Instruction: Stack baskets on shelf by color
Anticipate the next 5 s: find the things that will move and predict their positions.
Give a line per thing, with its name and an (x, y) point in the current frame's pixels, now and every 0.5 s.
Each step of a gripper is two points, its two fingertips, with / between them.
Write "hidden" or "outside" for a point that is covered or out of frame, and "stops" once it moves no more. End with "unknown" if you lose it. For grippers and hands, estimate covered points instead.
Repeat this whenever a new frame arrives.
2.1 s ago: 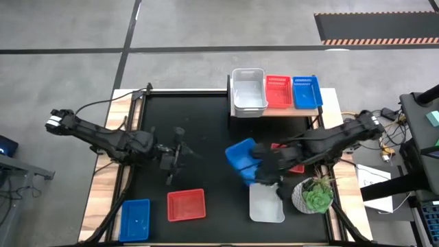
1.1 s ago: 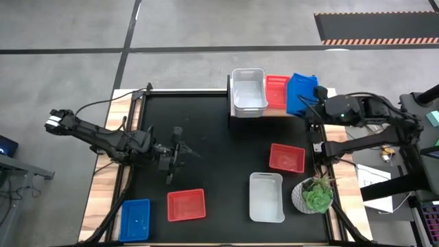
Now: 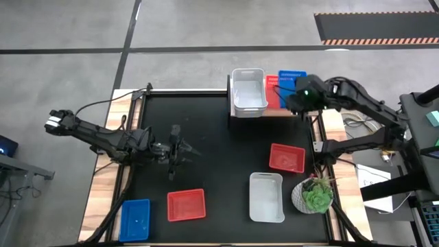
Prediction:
blue plastic basket: (293, 89) (302, 86) (306, 86) (308, 86) (308, 87) (307, 89) stops
left gripper: (201, 154)/(194, 162) (202, 154)/(198, 164) (202, 154)/(199, 164) (202, 154)/(199, 164) (202, 154)/(199, 164) (202, 154)/(199, 164) (202, 154)/(199, 164) (202, 155)/(200, 163) (205, 159)/(204, 161) (213, 162)/(211, 164) (209, 169)/(201, 180)
right gripper: (289, 101)/(290, 104) (299, 99)/(301, 101) (304, 98)/(306, 100) (305, 98)/(307, 100) (305, 98)/(307, 100) (304, 97)/(308, 101) (304, 96)/(308, 102) (302, 96)/(306, 103) (295, 99)/(299, 106) (275, 108)/(280, 114) (264, 117)/(269, 124)

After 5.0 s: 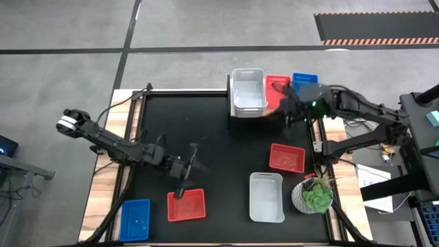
red plastic basket: (186, 204) (186, 204) (186, 204) (188, 197) (191, 187) (194, 169) (197, 167) (202, 164) stops
left gripper: (209, 169)/(201, 180) (205, 179)/(202, 188) (200, 189)/(202, 196) (197, 187)/(200, 192) (195, 181)/(197, 184) (187, 173)/(189, 176) (187, 170)/(189, 175) (192, 162)/(193, 171) (189, 156)/(187, 166) (187, 150)/(182, 161) (187, 150)/(182, 161)
right gripper: (264, 117)/(269, 124) (260, 141)/(262, 149) (257, 166)/(256, 175) (256, 171)/(254, 180) (256, 171)/(254, 180) (256, 173)/(255, 181) (248, 172)/(248, 179) (232, 166)/(231, 175) (220, 166)/(219, 174) (209, 165)/(207, 173) (207, 167)/(206, 174)

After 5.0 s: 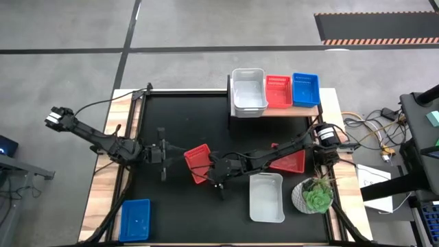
red plastic basket: (201, 163) (201, 165) (212, 154) (222, 142) (244, 121) (273, 96) (282, 88) (281, 89) (280, 89) stops
right gripper: (207, 167)/(206, 174) (205, 171)/(206, 174) (217, 159)/(218, 162) (229, 148)/(230, 150) (251, 130)/(251, 133) (274, 109)/(275, 111) (276, 100)/(277, 102) (274, 98)/(276, 100) (273, 96)/(274, 98) (273, 99)/(275, 102) (277, 93)/(279, 97)

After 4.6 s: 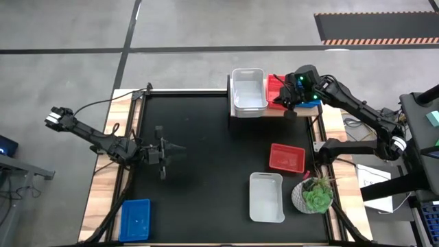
left gripper: (187, 148)/(186, 156) (186, 147)/(185, 155) (186, 147)/(185, 155) (186, 146)/(185, 155) (186, 146)/(185, 154) (186, 147)/(185, 155) (186, 146)/(185, 155) (184, 144)/(184, 153) (182, 141)/(182, 150) (177, 145)/(174, 153) (187, 154)/(184, 163)
right gripper: (273, 99)/(275, 103) (278, 91)/(279, 96) (277, 85)/(280, 91) (270, 81)/(275, 85) (267, 79)/(272, 82) (265, 78)/(270, 81) (271, 74)/(275, 78) (275, 76)/(279, 82) (274, 84)/(279, 92) (269, 112)/(272, 119) (260, 124)/(263, 131)

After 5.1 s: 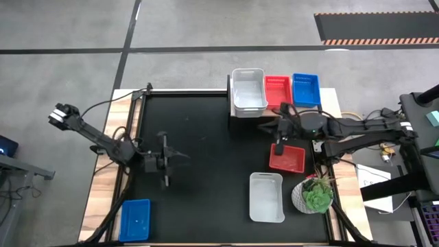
left gripper: (190, 157)/(188, 165) (197, 144)/(197, 151) (201, 157)/(196, 163) (197, 179)/(198, 182) (193, 194)/(201, 196) (194, 186)/(200, 191) (204, 174)/(203, 184) (211, 172)/(207, 181) stops
right gripper: (257, 126)/(261, 132) (253, 131)/(257, 138) (258, 125)/(260, 145) (253, 140)/(257, 159) (251, 160)/(257, 175) (260, 184)/(262, 194) (253, 202)/(258, 210) (249, 212)/(256, 216) (248, 213)/(253, 214) (248, 212)/(251, 213) (247, 211)/(249, 211)

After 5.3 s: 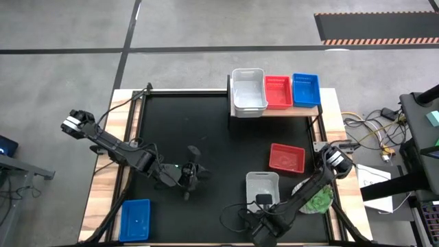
white plastic basket: (263, 195) (259, 164) (255, 133) (253, 103) (258, 78) (257, 71) (254, 75) (254, 76) (252, 78) (250, 83) (249, 88)
left gripper: (212, 173)/(208, 178) (205, 167)/(200, 173) (197, 162)/(192, 168) (191, 155)/(186, 162) (192, 147)/(188, 153) (193, 140)/(191, 147) stops
right gripper: (246, 210)/(248, 211) (243, 178)/(246, 179) (241, 147)/(243, 148) (239, 116)/(242, 118) (243, 90)/(246, 91) (243, 84)/(246, 85) (241, 88)/(244, 89) (241, 89)/(244, 90) (240, 90)/(242, 91) (238, 93)/(240, 95) (236, 97)/(239, 98)

